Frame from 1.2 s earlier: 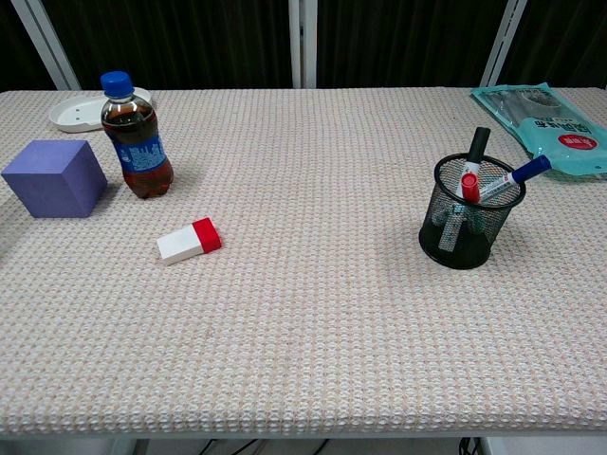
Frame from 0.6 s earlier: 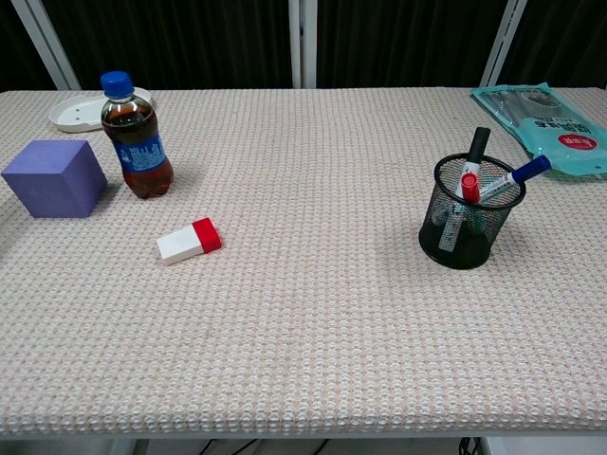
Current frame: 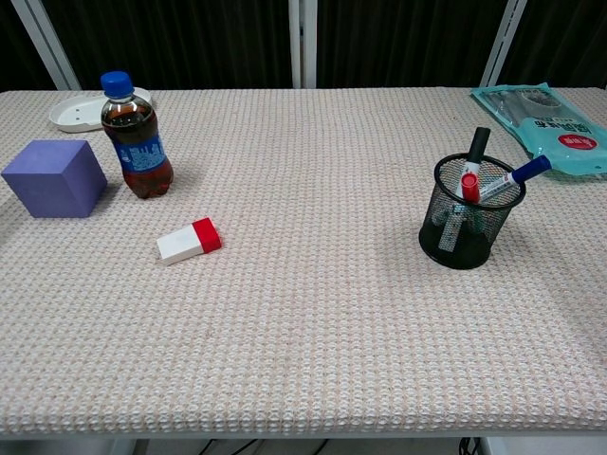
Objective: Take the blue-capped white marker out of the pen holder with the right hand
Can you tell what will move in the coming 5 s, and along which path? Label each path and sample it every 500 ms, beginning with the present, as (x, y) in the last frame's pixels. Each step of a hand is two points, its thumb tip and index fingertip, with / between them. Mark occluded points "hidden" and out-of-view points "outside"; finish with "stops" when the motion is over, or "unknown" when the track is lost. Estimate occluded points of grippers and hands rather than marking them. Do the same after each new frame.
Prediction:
blue-capped white marker: (493, 190) (493, 190) (493, 190) (493, 189) (492, 186) (494, 182) (530, 140) (573, 89) (582, 143) (568, 194) (577, 241)
right robot hand: outside (586, 173)/(562, 51) (549, 185)/(520, 110) (536, 179)/(515, 138) (529, 175)/(518, 155) (529, 169)/(521, 154) outside outside outside (604, 181)/(589, 148) (605, 194)/(564, 109)

